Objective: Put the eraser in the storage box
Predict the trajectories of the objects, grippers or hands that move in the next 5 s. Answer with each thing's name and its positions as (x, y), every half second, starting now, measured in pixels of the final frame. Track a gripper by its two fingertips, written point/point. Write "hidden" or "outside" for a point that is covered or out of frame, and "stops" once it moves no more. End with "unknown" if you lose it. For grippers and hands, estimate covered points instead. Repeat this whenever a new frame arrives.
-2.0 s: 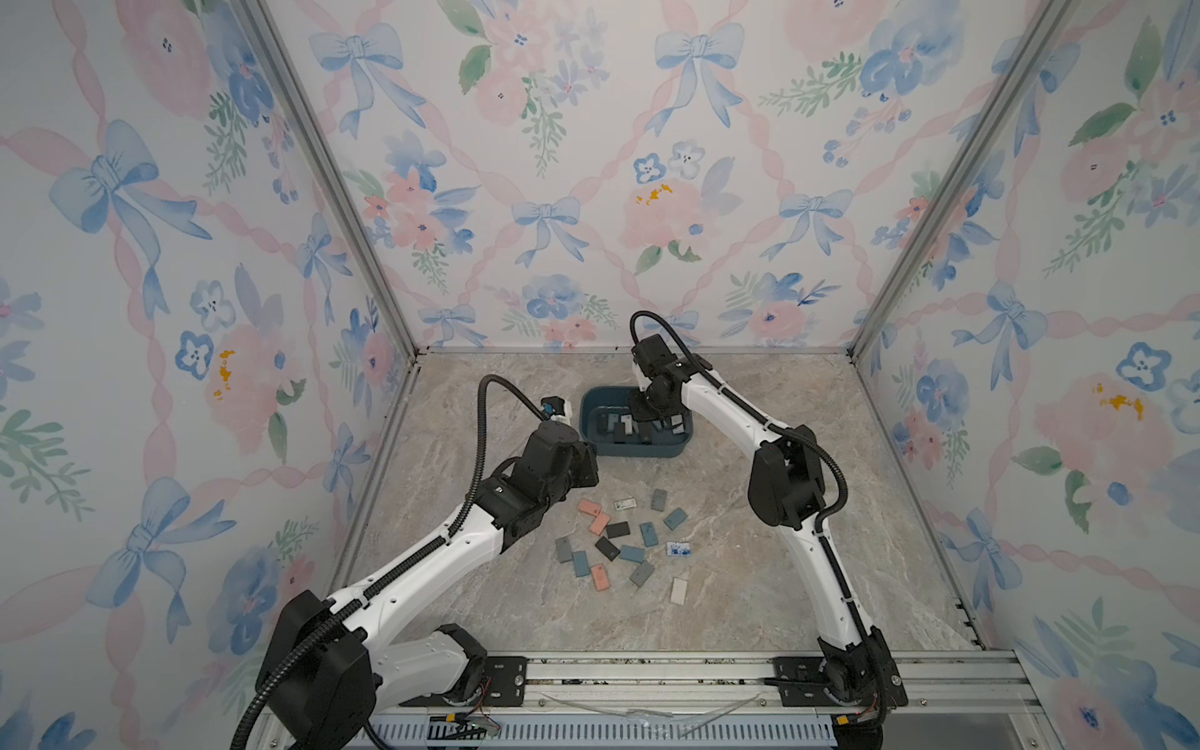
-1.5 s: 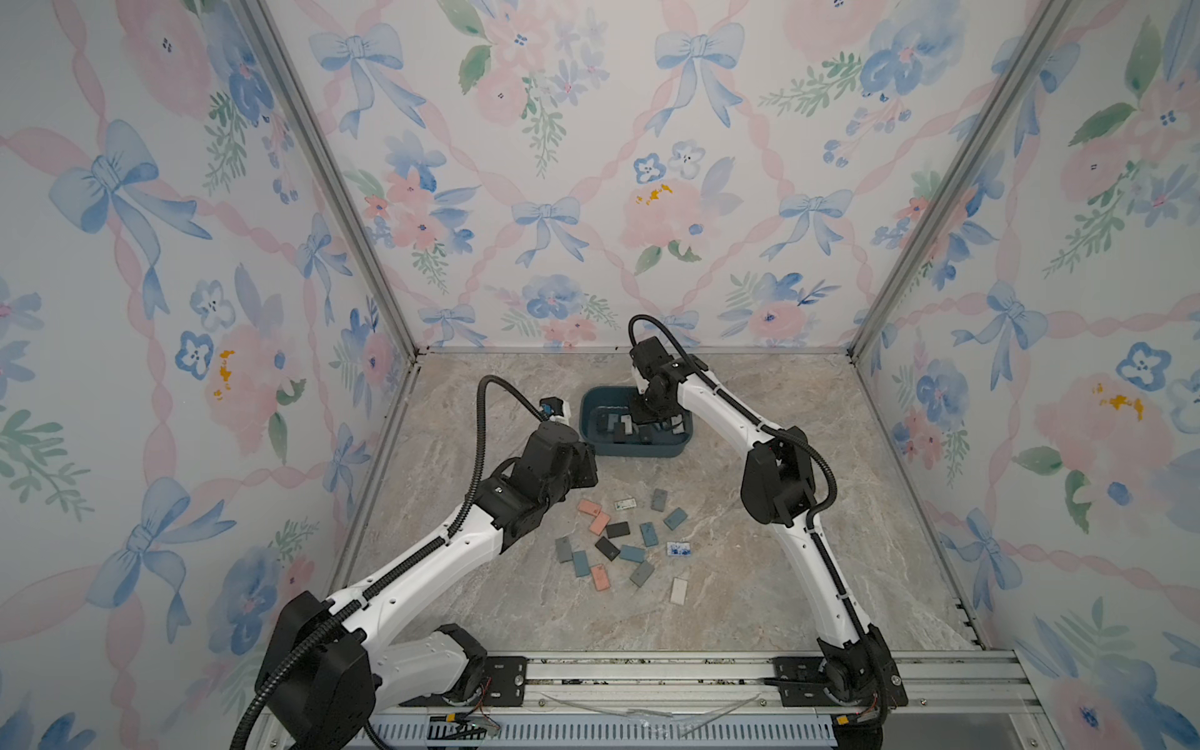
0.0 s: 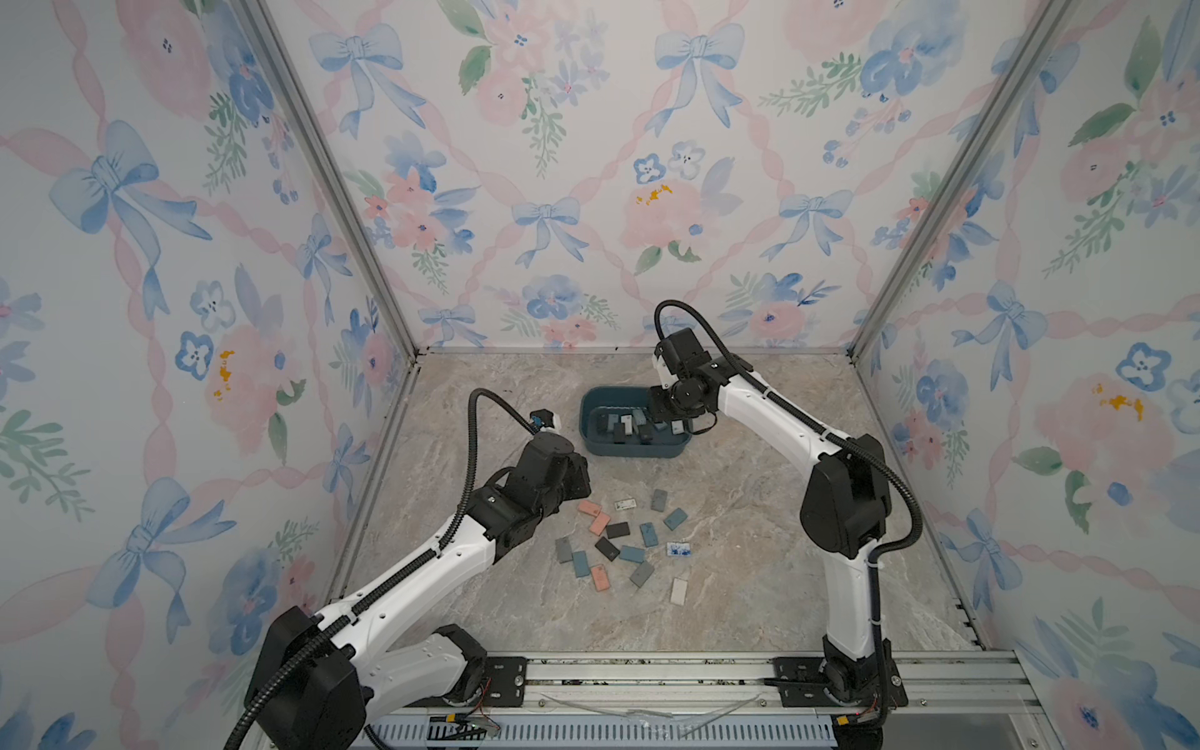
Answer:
robot's left gripper: (571, 465)/(586, 462) (567, 492)/(585, 488) (556, 534)/(577, 528) (549, 547)/(575, 540) (548, 554)/(574, 547) (553, 550)/(576, 544) (555, 551)/(574, 546) (557, 550)/(571, 546) stops
robot's right gripper: (649, 412)/(669, 409) (672, 432)/(692, 430) (674, 437)/(695, 435) (676, 444)/(697, 442) (681, 443)/(701, 442) stops

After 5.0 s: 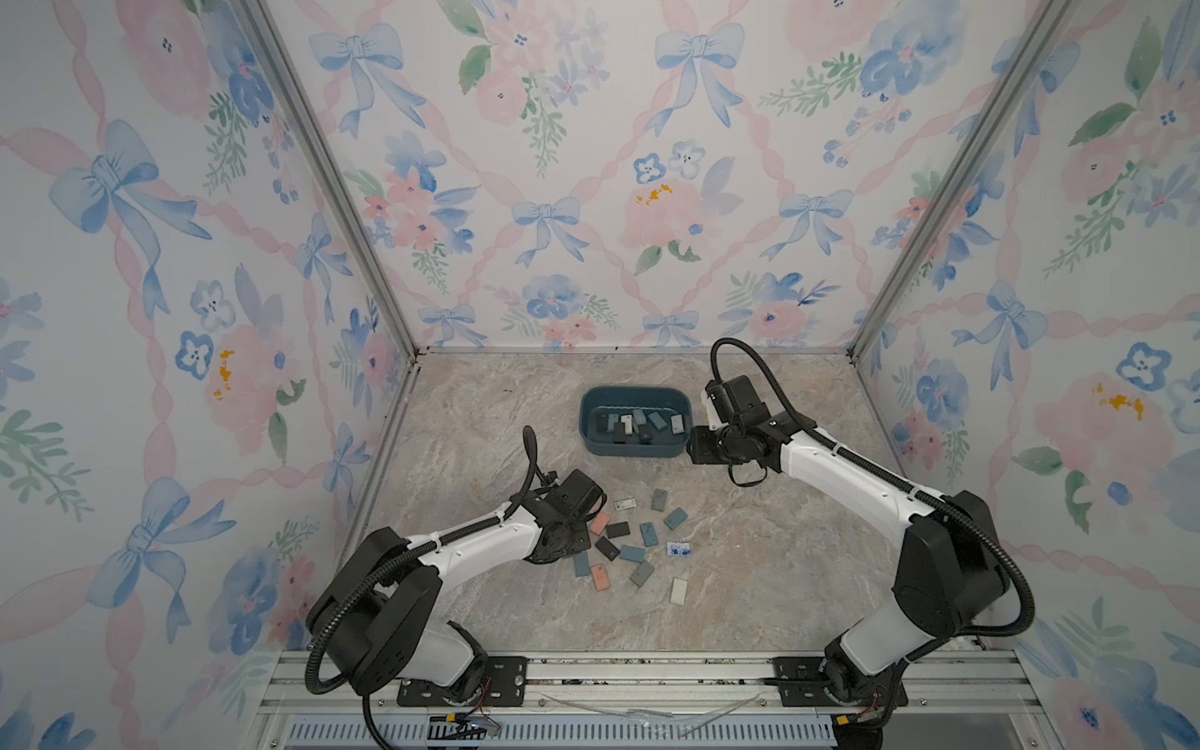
robot's left gripper: (561, 544)/(571, 541) (570, 508)/(580, 506) (594, 442)/(604, 441) (611, 412)/(619, 411) (615, 412)/(622, 411) (613, 409)/(621, 408) (610, 412)/(623, 410) (609, 412)/(624, 410) (606, 401)/(622, 400) (611, 391)/(627, 391) (589, 398)/(606, 397)
robot's right gripper: (688, 448)/(708, 448) (689, 447)/(709, 447) (698, 446)/(718, 447) (716, 460)/(736, 462) (725, 463)/(746, 466) (733, 467)/(754, 470) (737, 467)/(758, 471) (739, 467)/(760, 472) (734, 471)/(755, 475) (712, 499)/(733, 501) (700, 538)/(722, 540)

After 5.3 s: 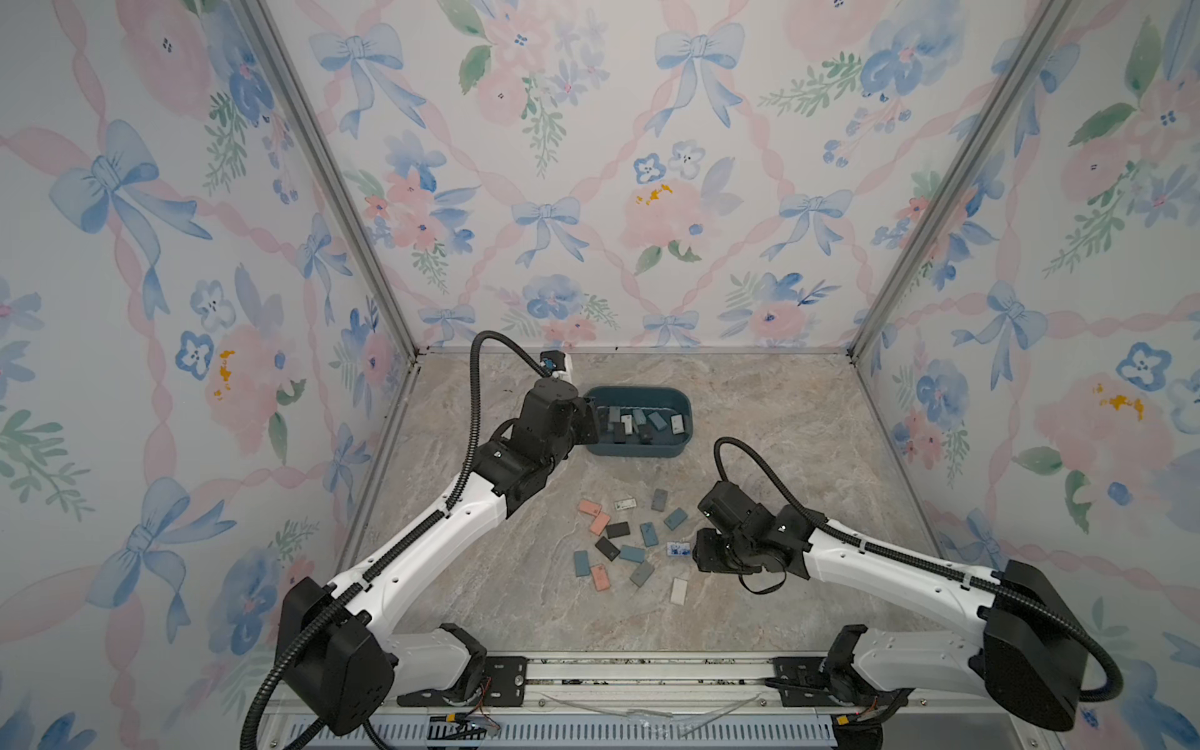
robot's left gripper: (577, 403)/(595, 402) (571, 416)/(589, 414) (571, 417)/(588, 415) (570, 419)/(588, 418) (571, 419)/(588, 418) (571, 419)/(588, 418) (571, 419)/(588, 418) (571, 420)/(588, 418) (570, 420)/(587, 419) (568, 426)/(585, 424) (565, 431)/(582, 429)
robot's right gripper: (693, 556)/(715, 557) (684, 576)/(709, 577) (675, 586)/(705, 586) (667, 592)/(696, 590) (667, 598)/(694, 595) (670, 598)/(693, 595) (675, 598)/(689, 596) (677, 597)/(688, 596) (675, 575)/(686, 574) (671, 521)/(682, 520) (663, 458)/(674, 456)

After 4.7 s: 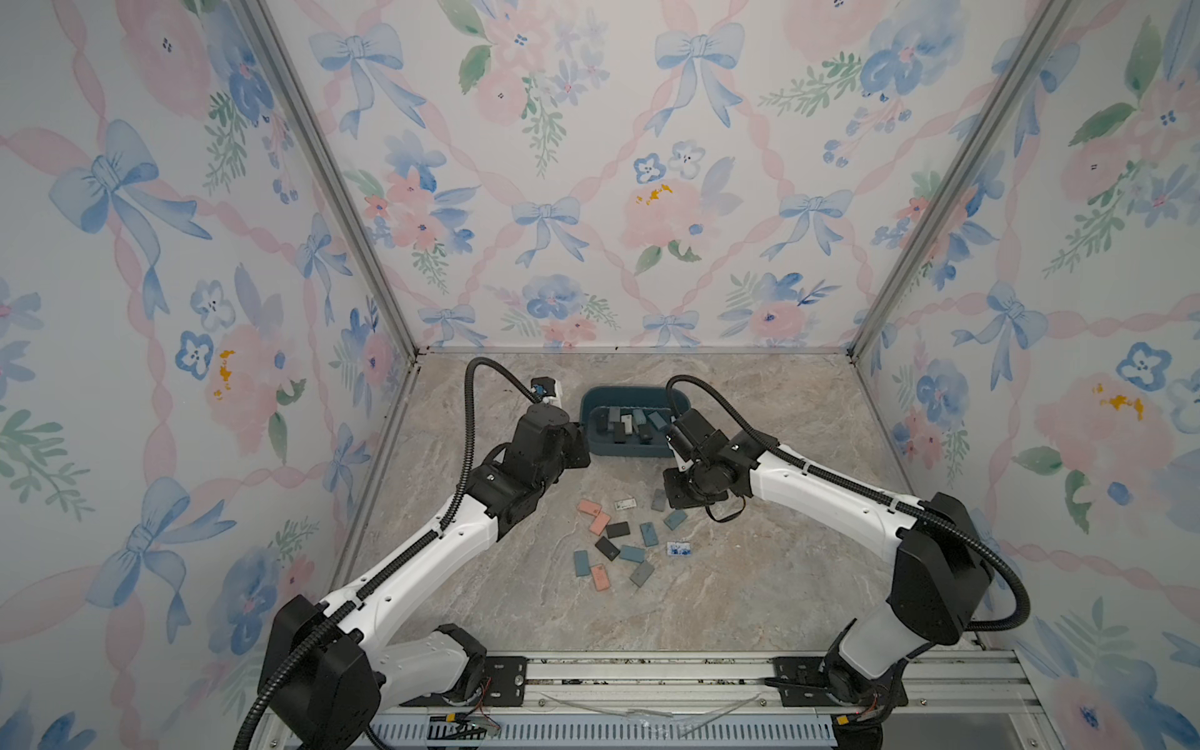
robot's left gripper: (567, 428)/(584, 427) (563, 433)/(580, 431) (562, 436)/(579, 434) (563, 437)/(579, 434) (563, 437)/(579, 434) (561, 439)/(577, 436) (560, 440)/(576, 437) (557, 440)/(573, 437) (555, 444)/(574, 440) (554, 469)/(576, 465) (570, 510)/(593, 506)
robot's right gripper: (671, 497)/(682, 495) (659, 443)/(670, 441) (656, 427)/(666, 426) (659, 422)/(670, 420) (662, 412)/(673, 410) (662, 414)/(673, 412) (662, 415)/(673, 413) (660, 417)/(673, 415) (660, 415)/(674, 413) (665, 396)/(680, 394) (679, 405)/(697, 403)

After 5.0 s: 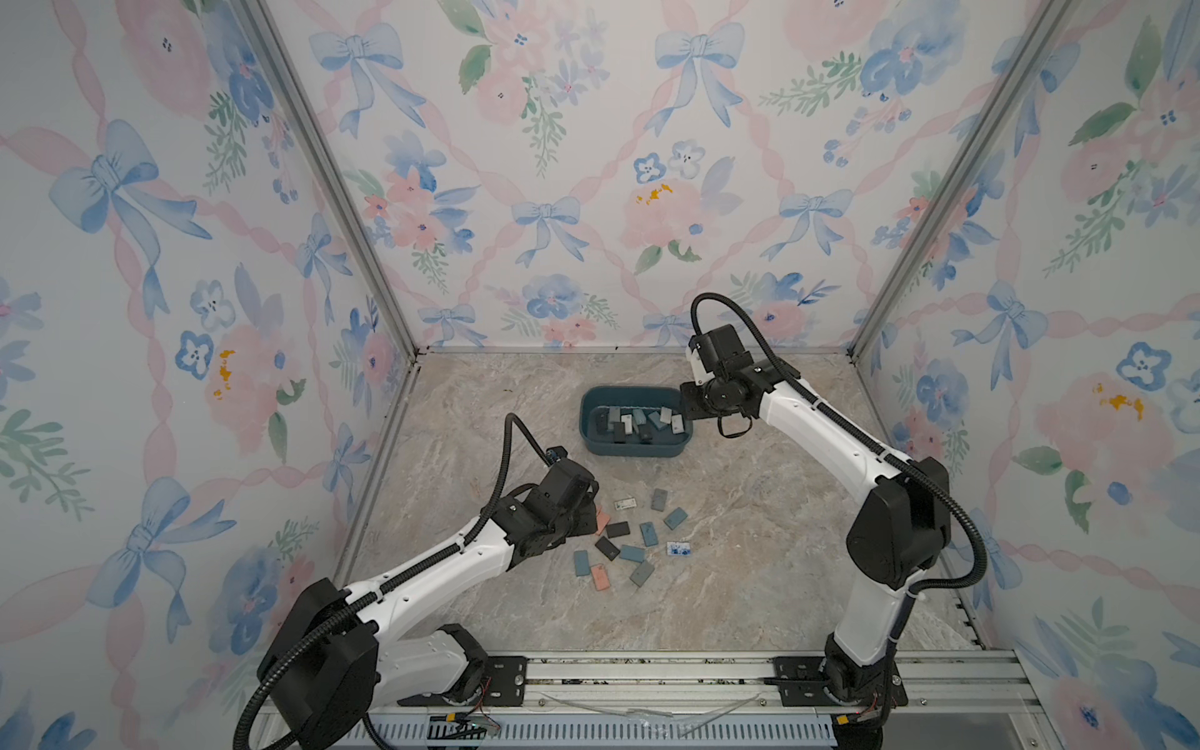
robot's left gripper: (571, 514)/(594, 510) (574, 551)/(600, 547) (564, 561)/(591, 556) (564, 563)/(589, 557) (567, 562)/(587, 558) (572, 560)/(586, 558) (576, 559)/(590, 556) (578, 558)/(587, 556) (572, 551)/(581, 549) (566, 521)/(577, 518) (574, 454)/(585, 451)
robot's right gripper: (680, 406)/(698, 403) (689, 419)/(707, 417) (691, 424)/(709, 422) (692, 429)/(710, 427) (693, 433)/(711, 431) (693, 434)/(711, 433) (694, 436)/(711, 435) (694, 436)/(711, 435) (697, 431)/(715, 430) stops

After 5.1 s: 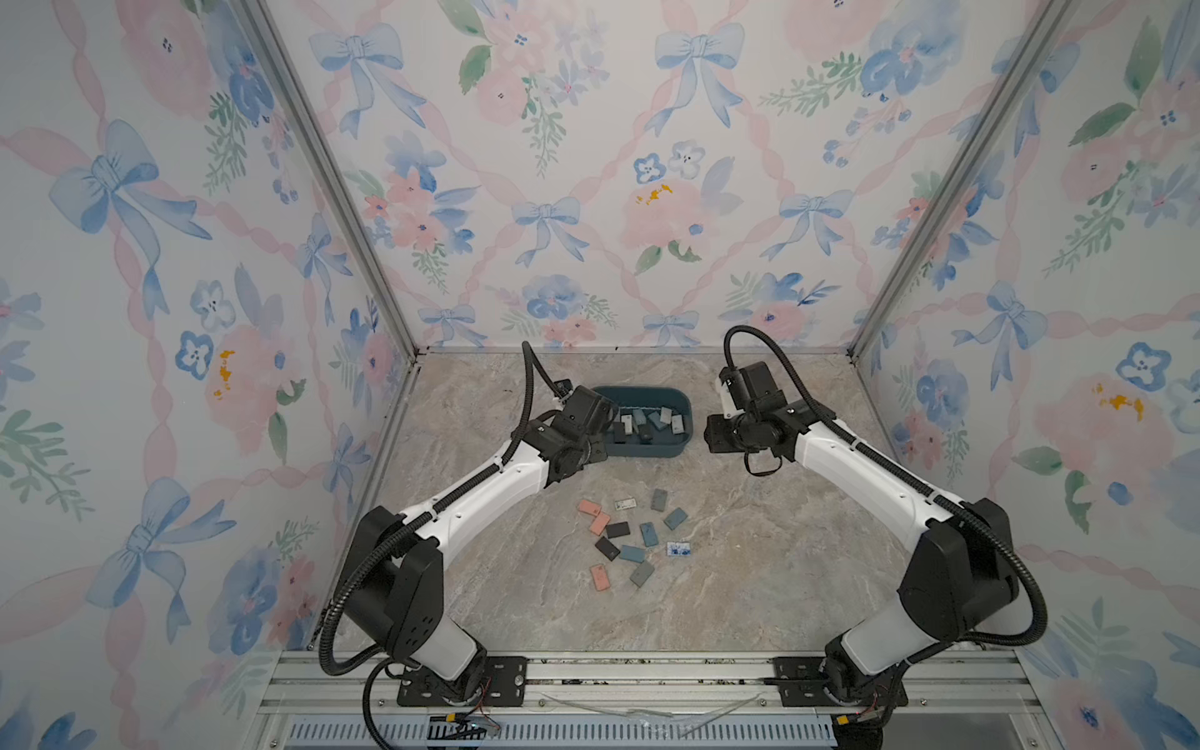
robot's left gripper: (577, 446)/(587, 444) (602, 413)/(611, 412) (602, 413)/(609, 412) (601, 413)/(608, 412) (598, 416)/(611, 414) (599, 416)/(614, 414) (624, 398)/(640, 398) (602, 407)/(621, 407) (562, 431)/(582, 430) (551, 450)/(571, 448) (551, 451)/(571, 448)
robot's right gripper: (706, 435)/(724, 435) (722, 436)/(741, 436) (727, 437)/(745, 438) (731, 435)/(750, 436) (733, 436)/(751, 437) (732, 436)/(750, 438) (715, 454)/(736, 454) (693, 494)/(714, 491) (682, 535)/(704, 528) (676, 559)/(702, 547) (669, 557)/(700, 550)

